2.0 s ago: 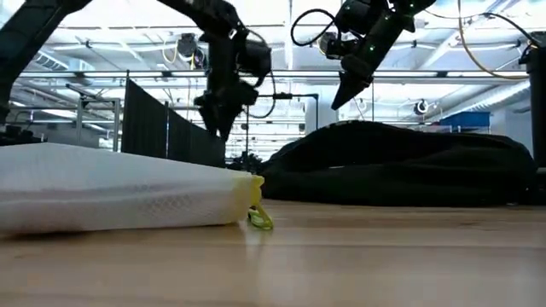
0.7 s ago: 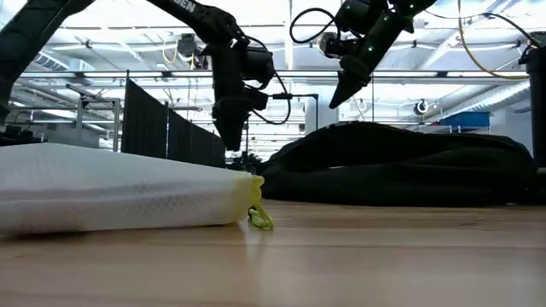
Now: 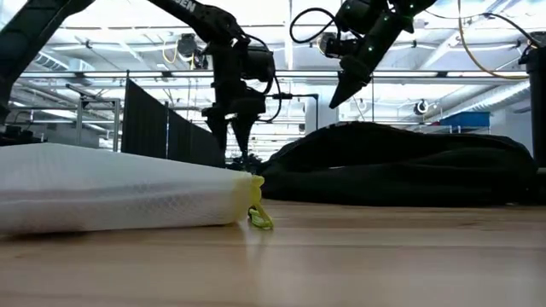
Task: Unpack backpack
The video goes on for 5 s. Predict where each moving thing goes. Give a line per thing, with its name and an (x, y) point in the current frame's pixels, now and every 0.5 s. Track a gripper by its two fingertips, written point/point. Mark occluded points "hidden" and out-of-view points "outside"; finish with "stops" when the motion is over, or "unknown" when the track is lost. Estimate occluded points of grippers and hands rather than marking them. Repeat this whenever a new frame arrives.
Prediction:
left gripper: (223, 153)/(245, 156) (188, 153)/(216, 160) (170, 170)/(208, 177) (156, 182)/(202, 188) (147, 185)/(198, 191) (134, 188)/(190, 193) (125, 192)/(184, 195) (129, 192)/(186, 195) (130, 189)/(185, 194) (114, 184)/(172, 189) (109, 181)/(167, 187)
right gripper: (329, 107)/(333, 109) (330, 108)/(334, 110) (338, 117)/(342, 118) (343, 122)/(346, 123) (343, 122)/(346, 123) (344, 122)/(347, 123) (343, 122)/(347, 123) (342, 122)/(346, 123) (342, 122)/(345, 123) (341, 121)/(344, 122) (329, 119)/(332, 122)

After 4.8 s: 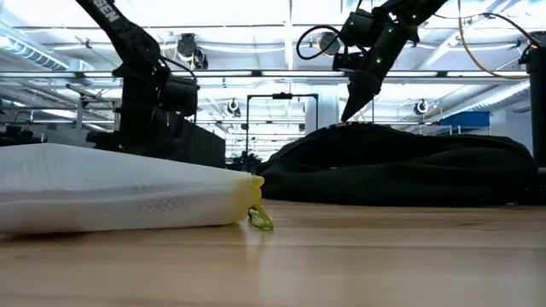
left gripper: (105, 181)/(164, 187) (116, 182)/(173, 186) (127, 183)/(181, 186) (138, 183)/(190, 184) (152, 176)/(198, 172) (154, 169)/(198, 162) (158, 170)/(199, 163) (168, 178)/(206, 171) (178, 186)/(213, 179) (182, 189)/(216, 182) (182, 190)/(217, 183)
right gripper: (340, 120)/(344, 122) (312, 116)/(315, 121) (283, 112)/(287, 121) (256, 116)/(261, 127) (234, 152)/(241, 160) (225, 160)/(243, 171) (234, 162)/(258, 173) (248, 172)/(272, 181) (262, 183)/(286, 189) (267, 187)/(294, 191) (265, 186)/(295, 191)

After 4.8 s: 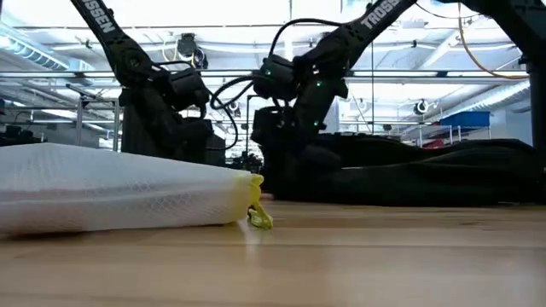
white mesh pouch with yellow trim: (111, 189) (111, 189) (111, 189) (111, 189) (108, 191) (105, 192) (104, 193) (103, 193) (104, 194) (143, 196) (143, 196)
left gripper: (182, 189)/(216, 182) (183, 190)/(218, 184) (184, 191)/(220, 185) (170, 190)/(215, 184) (159, 190)/(211, 183) (170, 189)/(221, 180) (186, 189)/(228, 178) (177, 187)/(228, 175) (119, 188)/(189, 181) (107, 185)/(175, 179) (131, 185)/(192, 178)
right gripper: (266, 187)/(297, 191) (263, 185)/(293, 191) (260, 184)/(288, 190) (256, 184)/(284, 190) (255, 184)/(283, 190) (255, 184)/(282, 190) (238, 182)/(271, 191) (225, 179)/(262, 191) (225, 179)/(262, 191) (231, 181)/(264, 191) (232, 184)/(259, 193)

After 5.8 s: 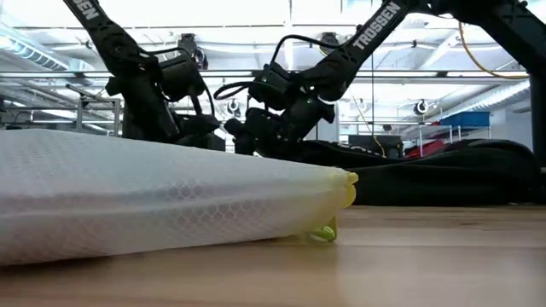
pink phone: hidden hidden (217, 148) (293, 132) (335, 131) (336, 159) hidden hidden hidden hidden hidden
left gripper: (169, 186)/(219, 177) (165, 186)/(217, 177) (162, 162)/(208, 148) (198, 131)/(213, 108) (197, 133)/(211, 115) (197, 133)/(210, 115) (198, 132)/(210, 114) (200, 130)/(210, 112) stops
right gripper: (234, 189)/(251, 195) (224, 170)/(234, 177) (235, 142)/(241, 148) (296, 112)/(307, 116) (339, 116)/(347, 119) (324, 145)/(341, 152) (312, 145)/(328, 150) (300, 144)/(314, 149) (300, 147)/(313, 151) (318, 153)/(330, 158) (336, 160)/(347, 165)

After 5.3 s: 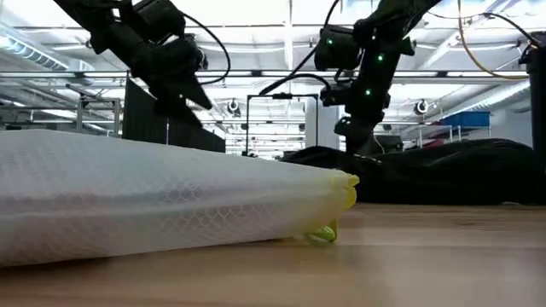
black backpack: (403, 175) (402, 172) (400, 166) stops
white mesh pouch with yellow trim: (143, 196) (143, 196) (143, 196) (143, 196) (143, 196) (143, 196) (155, 200) (173, 210) (196, 218) (215, 198) (301, 135)
left gripper: (203, 127)/(212, 108) (208, 122)/(218, 100) (204, 123)/(215, 94) (182, 126)/(200, 92) (92, 136)/(133, 109) (0, 141)/(37, 107) (52, 165)/(108, 134) (142, 180)/(191, 152) (204, 170)/(229, 152) (229, 145)/(239, 137) (288, 84)/(293, 78)
right gripper: (346, 164)/(357, 170) (352, 153)/(359, 156) (350, 126)/(356, 129) (348, 105)/(353, 106) (346, 103)/(351, 105) (346, 106)/(351, 107) (347, 108)/(352, 109) (350, 110)/(355, 112) stops

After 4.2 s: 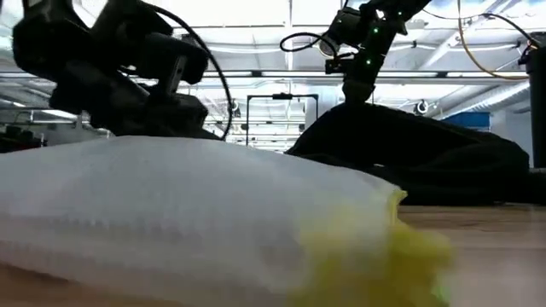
white mesh pouch with yellow trim: (205, 220) (250, 173) (311, 144) (342, 161) (369, 166) (349, 165) (350, 167) (345, 167) (329, 170) (322, 176) (322, 176)
left gripper: (218, 162)/(232, 150) (253, 120)/(261, 113) (300, 98)/(306, 93) (334, 125)/(340, 121) (364, 136)/(369, 131) (357, 127)/(362, 122) (348, 126)/(353, 120) (348, 128)/(352, 116) (337, 129)/(342, 117) (312, 125)/(319, 118) (286, 118)/(292, 110)
right gripper: (351, 111)/(356, 113) (351, 111)/(356, 113) (349, 108)/(354, 110) (340, 102)/(346, 104) (324, 98)/(329, 100) (314, 102)/(319, 104) (317, 96)/(322, 99) (320, 99)/(325, 102) (323, 100)/(329, 102) (321, 90)/(334, 93) (303, 59)/(346, 64)

